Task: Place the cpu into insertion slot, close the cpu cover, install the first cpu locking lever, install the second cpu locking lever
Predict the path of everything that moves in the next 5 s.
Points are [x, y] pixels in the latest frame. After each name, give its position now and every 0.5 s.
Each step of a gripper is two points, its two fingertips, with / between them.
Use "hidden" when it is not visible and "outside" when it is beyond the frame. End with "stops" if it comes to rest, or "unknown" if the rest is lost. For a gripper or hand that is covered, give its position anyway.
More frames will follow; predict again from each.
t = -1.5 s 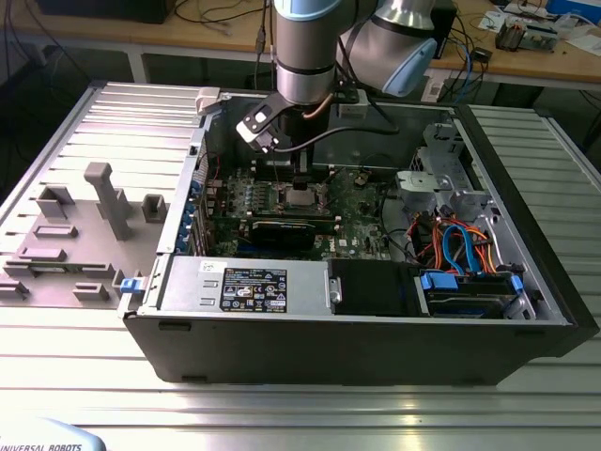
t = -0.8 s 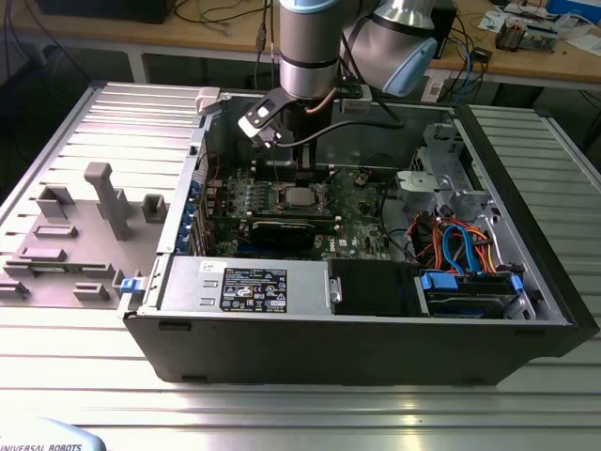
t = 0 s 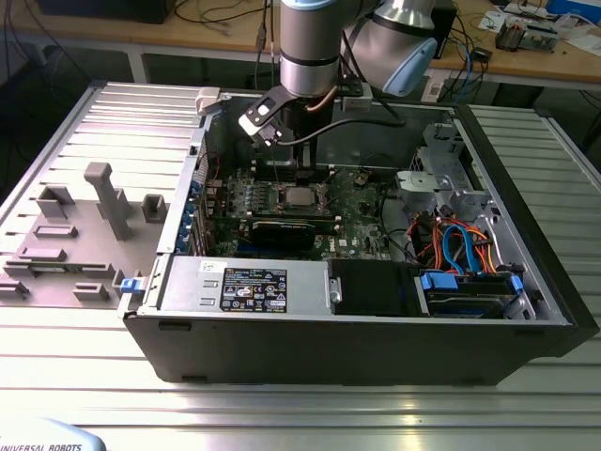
gripper: [302, 184]/[302, 184] [302, 182]/[302, 182] [302, 181]/[302, 181] [302, 181]/[302, 181] [302, 181]/[302, 181] [305, 182]/[305, 181] [306, 182]/[306, 181] [307, 180]/[307, 180] [307, 178]/[307, 178] [307, 173]/[307, 173] [308, 169]/[308, 169]

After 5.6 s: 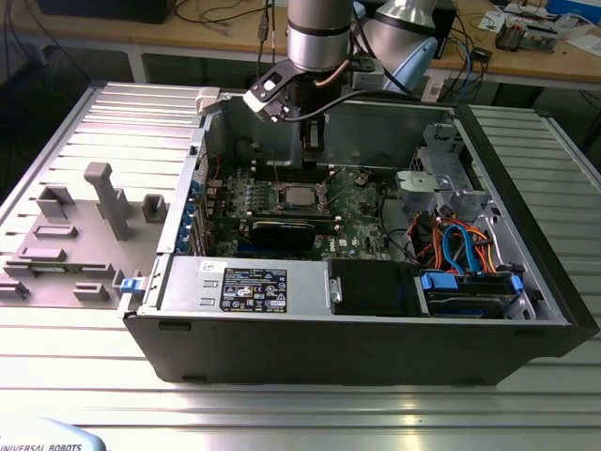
gripper: [308, 169]/[308, 169] [311, 169]/[311, 169] [313, 169]/[313, 169] [316, 169]/[316, 169] [319, 169]/[319, 169] [321, 169]/[321, 169] [324, 169]/[323, 169] [326, 170]/[326, 169] stops

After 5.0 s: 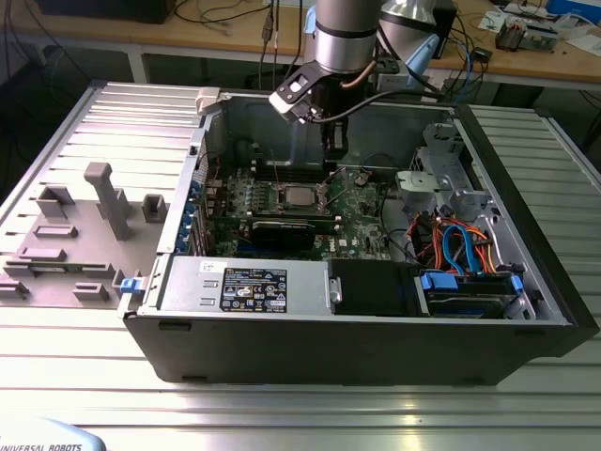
gripper: [328, 170]/[328, 169] [330, 170]/[330, 170] [334, 170]/[334, 170] [338, 170]/[338, 170] [343, 170]/[342, 170] [344, 170]/[344, 170] [346, 170]/[346, 170] [346, 170]/[346, 170] [348, 171]/[348, 170] [357, 172]/[357, 172] [362, 176]/[362, 176]

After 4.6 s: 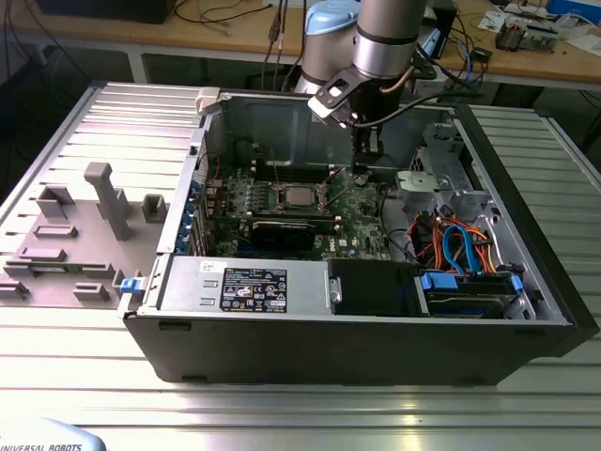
gripper: [358, 173]/[358, 172] [362, 177]/[362, 177] [358, 183]/[358, 182] [357, 183]/[357, 183] [356, 183]/[356, 183] [355, 183]/[355, 183] [355, 183]/[355, 183] [352, 181]/[352, 181] [352, 181]/[351, 181] [349, 181]/[349, 181] [346, 181]/[346, 181]

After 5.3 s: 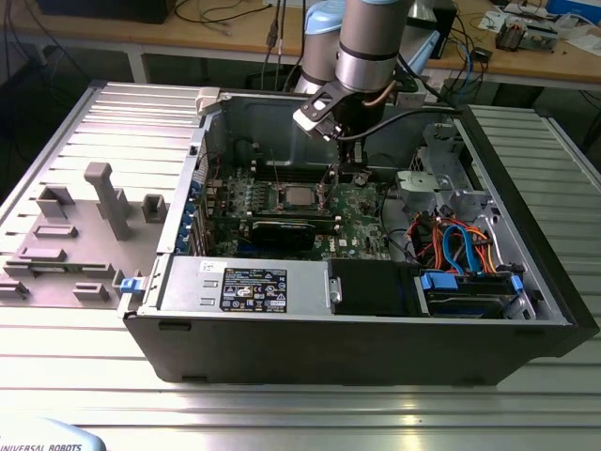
metal CPU socket cover: [328, 183] [327, 183] [326, 183] [324, 182] [323, 182] [320, 182] [308, 190] [300, 195] stops
gripper: [345, 181]/[345, 181] [344, 181]/[344, 181] [343, 181]/[343, 181] [339, 181]/[339, 180] [335, 181]/[335, 180] [331, 180]/[331, 180] [328, 180]/[328, 180] [328, 180]/[328, 180] [327, 180]/[327, 180] [323, 180]/[323, 180] [319, 180]/[319, 180]

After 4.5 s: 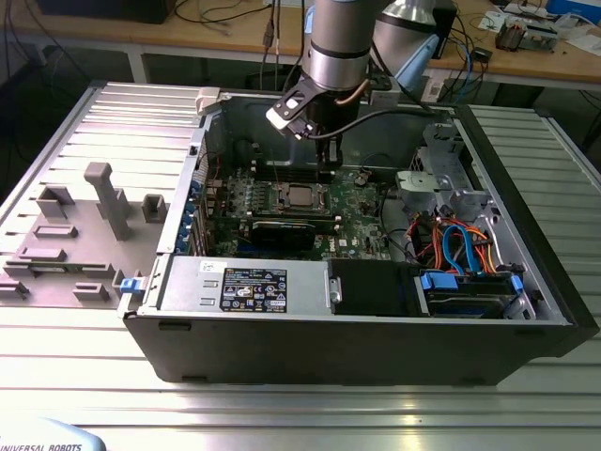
gripper: [323, 180]/[323, 180] [319, 180]/[319, 180] [319, 180]/[319, 180] [319, 180]/[319, 180] [317, 180]/[317, 180] [310, 180]/[310, 180] [300, 183]/[300, 183] [295, 186]/[295, 186] stops

